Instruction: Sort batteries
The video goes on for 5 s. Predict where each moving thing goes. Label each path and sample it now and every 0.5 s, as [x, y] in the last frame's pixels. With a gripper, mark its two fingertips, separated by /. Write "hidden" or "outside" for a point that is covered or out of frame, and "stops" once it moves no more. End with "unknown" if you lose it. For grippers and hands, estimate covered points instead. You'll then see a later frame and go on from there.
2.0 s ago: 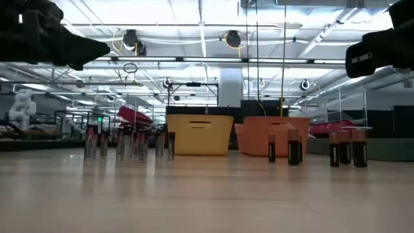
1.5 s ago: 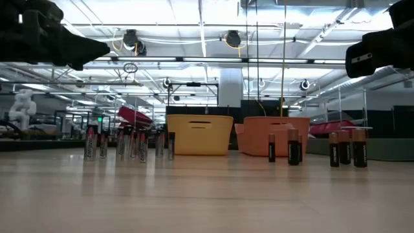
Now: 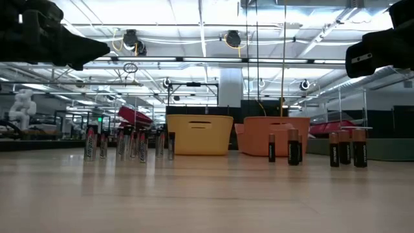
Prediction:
robot's left gripper: [109, 50]/[106, 47] [109, 50]/[106, 47] [109, 50]/[106, 47] [109, 50]/[106, 47] [109, 45]/[106, 42] [109, 37]/[108, 33] [117, 63]/[117, 59] [120, 91]/[121, 86] [123, 117]/[124, 114] [127, 129]/[129, 130] [133, 141]/[134, 142]
robot's right gripper: [366, 37]/[366, 37] [366, 38]/[366, 38] [366, 37]/[366, 37] [366, 35]/[366, 35] [359, 29]/[359, 29] [338, 44]/[338, 44] [322, 63]/[322, 63] [323, 66]/[322, 70] [317, 76]/[316, 79] stops

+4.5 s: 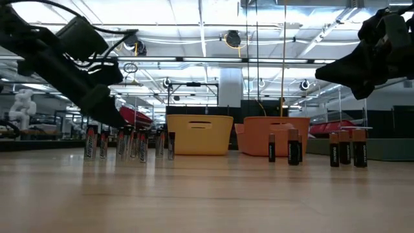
silver Energizer battery: [123, 141] [123, 141] [123, 140] [153, 118] [181, 99] [193, 105] hidden hidden hidden hidden hidden
robot's left gripper: [127, 129]/[129, 130] [133, 141]/[134, 142] [132, 149]/[132, 149] [161, 122]/[161, 123] [189, 100]/[189, 100] [196, 115]/[196, 115] [199, 101]/[199, 101] [175, 88]/[170, 87] [141, 117]/[137, 116] [140, 132]/[135, 131] [143, 146]/[139, 146]
robot's right gripper: [316, 72]/[316, 75] [317, 75]/[316, 77] [317, 75]/[316, 77] [316, 79]/[315, 81] [313, 98]/[314, 100] [311, 94]/[312, 96] stops

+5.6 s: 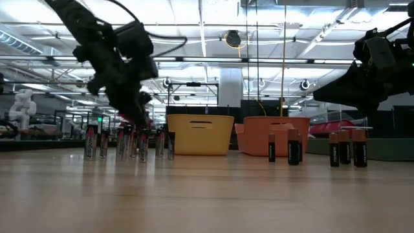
silver Energizer battery: [147, 123] [183, 93] hidden hidden hidden hidden hidden hidden hidden hidden hidden
robot's left gripper: [148, 126]/[146, 125] [190, 85]/[188, 83] [184, 92]/[181, 88] [130, 126]/[127, 124] [136, 138]/[135, 138] [135, 153]/[133, 155] [136, 153]/[136, 153] [150, 117]/[150, 117] [184, 104]/[185, 103] [176, 97]/[173, 92] [158, 103]/[149, 97]
robot's right gripper: [314, 95]/[314, 97] [314, 96]/[314, 98] [314, 103]/[314, 104] [309, 97]/[309, 99] [302, 96]/[303, 97] [302, 94]/[303, 96] [302, 94]/[303, 96] [302, 94]/[303, 96] [302, 94]/[303, 96] [305, 99]/[305, 101] [303, 93]/[303, 95]

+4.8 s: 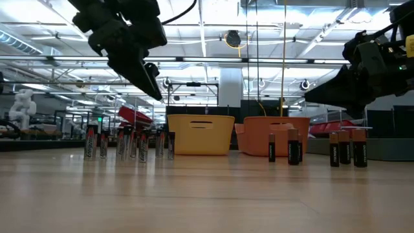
robot's left gripper: [159, 99]/[152, 93] [158, 115]/[152, 111] [159, 128]/[156, 126] [138, 124]/[132, 122] [123, 124]/[119, 121] [120, 125]/[115, 121] [106, 119]/[100, 113] [67, 118]/[60, 108] [75, 133]/[81, 128] [76, 156]/[87, 156] [79, 157]/[91, 157]
robot's right gripper: [304, 97]/[304, 98] [303, 92]/[303, 94] [303, 92]/[303, 94] [304, 92]/[304, 94] [304, 93]/[304, 95] [304, 92]/[304, 94] [304, 93]/[304, 95] [303, 95]/[303, 97] [301, 85]/[302, 86] stops

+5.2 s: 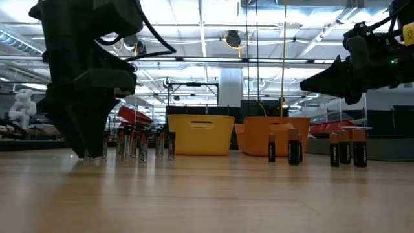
silver Energizer battery: [91, 143] [91, 143] [90, 143] [123, 120] [156, 98] [183, 80] hidden hidden hidden hidden hidden
robot's left gripper: [85, 155]/[98, 155] [89, 152]/[101, 152] [91, 152]/[99, 152] [79, 153]/[81, 153] [133, 97]/[134, 94] [193, 87]/[195, 86] [204, 113]/[206, 114] [223, 94]/[224, 95] [235, 75]/[236, 75] [233, 78]/[234, 79] [230, 76]/[232, 78]
robot's right gripper: [300, 85]/[300, 87] [300, 85]/[300, 87] [300, 85]/[300, 87] [300, 85]/[300, 87] [301, 91]/[301, 92] [304, 90]/[305, 92] [297, 80]/[297, 82] [304, 64]/[305, 66] [336, 103]/[337, 105] [384, 111]/[384, 112] outside

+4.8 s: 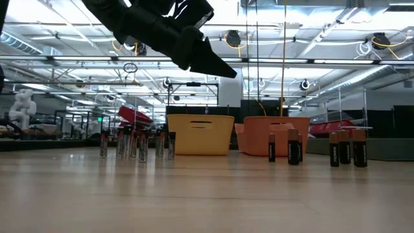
black and copper Duracell battery: [360, 148] [360, 148] [360, 148] [360, 148] [360, 148] [359, 148] [353, 141] [337, 107] [322, 72] [300, 54] [274, 78]
robot's left gripper: [233, 74]/[234, 75] [229, 72]/[233, 74] [231, 68]/[235, 70] [228, 74]/[232, 76] [228, 75]/[231, 77] [228, 75]/[231, 77] [228, 75]/[231, 77] [228, 74]/[232, 76] [232, 71]/[236, 70] [240, 54]/[244, 52] [237, 59]/[241, 57]
robot's right gripper: outside outside outside [376, 145]/[375, 144] [355, 157]/[358, 154] [352, 157]/[354, 155] [349, 156]/[350, 156] [357, 149]/[358, 149] [326, 73]/[327, 73] [298, 56]/[299, 55] [270, 81]/[270, 81]

